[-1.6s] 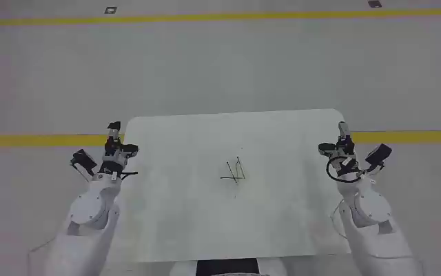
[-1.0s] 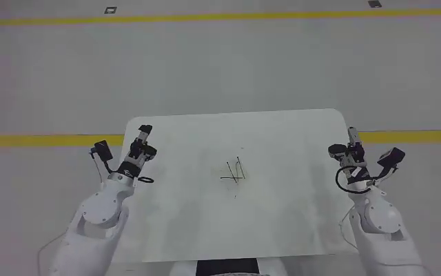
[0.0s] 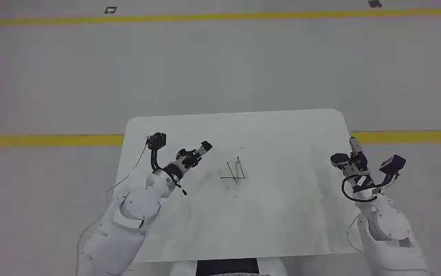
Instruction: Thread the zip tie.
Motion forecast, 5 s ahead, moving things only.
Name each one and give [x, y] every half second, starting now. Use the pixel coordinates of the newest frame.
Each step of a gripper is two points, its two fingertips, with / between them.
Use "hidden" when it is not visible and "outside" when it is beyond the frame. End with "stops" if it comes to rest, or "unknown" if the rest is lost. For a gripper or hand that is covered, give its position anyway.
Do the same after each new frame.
left gripper: [209, 144]/[198, 159] [225, 151]/[213, 162] [241, 157]/[229, 166] [257, 164]/[244, 170] [260, 167]/[247, 171] [260, 166]/[247, 170] [254, 164]/[243, 170] [254, 165]/[243, 170] [246, 165]/[238, 170] [241, 168]/[235, 170] [239, 168]/[232, 170]
right gripper: [352, 138]/[333, 159] [349, 139]/[331, 160] [346, 140]/[328, 161] stops

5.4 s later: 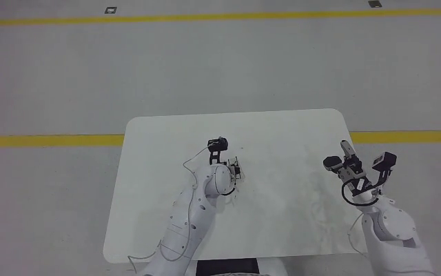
black zip tie: [232, 172] [232, 172] [232, 172] [233, 170] [236, 167] [238, 166] [251, 174] [260, 182] [264, 187] [264, 186] [267, 190]
dark green zip tie: [231, 179] [231, 179] [230, 178] [229, 178] hidden hidden [217, 199] stops
left gripper: [239, 170]/[233, 170] [239, 170]/[234, 170] [238, 169]/[234, 170] [239, 168]/[236, 170] [242, 168]/[240, 169] [244, 168]/[242, 170] [254, 173]/[252, 175] [260, 179]/[259, 181] [266, 184]/[264, 185] [265, 183]/[264, 185] [268, 187]/[267, 189]
right gripper: [343, 141]/[326, 161] [343, 141]/[326, 161] [343, 141]/[326, 161] [343, 141]/[326, 161] [343, 141]/[326, 161] [343, 141]/[326, 161] [324, 147]/[311, 166] [307, 153]/[298, 170] [291, 162]/[284, 176] [282, 165]/[277, 176] [278, 161]/[273, 172]

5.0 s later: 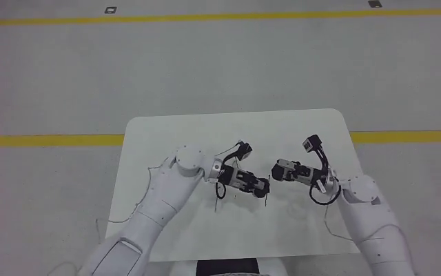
black zip tie: [267, 190] [266, 188] [264, 186] [263, 188] [262, 190] [262, 190] [263, 187] [266, 174] [268, 165] [269, 158] [266, 155]
left gripper: [268, 187]/[267, 189] [267, 184]/[265, 186] [264, 183]/[263, 185] [263, 185]/[262, 188] [263, 187]/[262, 190] [263, 187]/[261, 190] [265, 184]/[261, 190] [264, 168]/[254, 180] [261, 156]/[254, 172] [258, 148]/[255, 166] [257, 145]/[255, 163]
right gripper: [278, 161]/[273, 172] [274, 165]/[269, 175] [269, 168]/[267, 177] [266, 170]/[265, 176] [263, 172]/[263, 175] [263, 174]/[263, 176] [264, 173]/[264, 175] [270, 163]/[270, 165] [274, 157]/[273, 159] [275, 152]/[274, 155] [271, 151]/[270, 153]

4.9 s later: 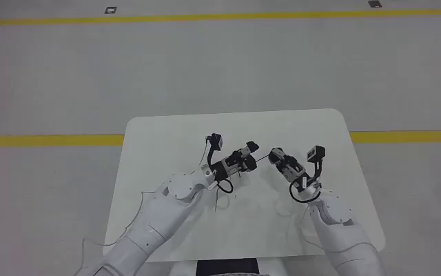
black zip tie: [267, 155] [263, 155] [263, 154] [263, 154] [264, 153] [261, 154] [260, 155] stops
right gripper: [272, 151]/[271, 154] [269, 149]/[267, 152] [269, 149]/[268, 152] [269, 149]/[268, 152] [272, 147]/[270, 150] [268, 148]/[268, 151] [266, 149]/[267, 152] [265, 150]/[266, 153] stops

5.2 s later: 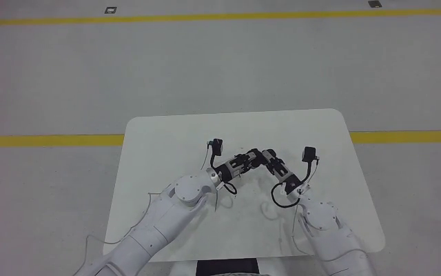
black zip tie: [257, 157] [256, 158] [250, 157] [244, 156] [225, 153] [199, 149] [193, 148] [187, 149] [179, 150] stops
left gripper: [258, 152]/[259, 159] [257, 155]/[258, 159] [253, 154]/[254, 157] [250, 154]/[250, 156] [232, 150]/[233, 152] [205, 145]/[207, 146] [198, 144]/[199, 145] [192, 144]/[193, 145] [183, 144]/[185, 145] stops
right gripper: [263, 152]/[265, 154] [262, 152]/[263, 155] [267, 152]/[267, 159] [273, 151]/[271, 164] [276, 150]/[273, 166] [276, 150]/[273, 166] [259, 154]/[264, 166] [240, 157]/[253, 167] [229, 162]/[242, 169] [215, 168]/[229, 172] [211, 170]/[224, 173]

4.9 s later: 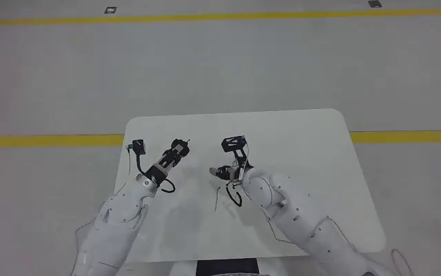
green zip tie: [232, 171] [229, 167] [227, 164] [227, 161] [232, 161] [233, 161] stops
right gripper: [211, 170]/[224, 172] [211, 172]/[223, 173] [211, 173]/[222, 173] [214, 175]/[225, 173] [216, 174]/[227, 173] [223, 172]/[230, 172] [226, 172]/[232, 172] [228, 172]/[233, 171] [231, 172]/[235, 171] stops

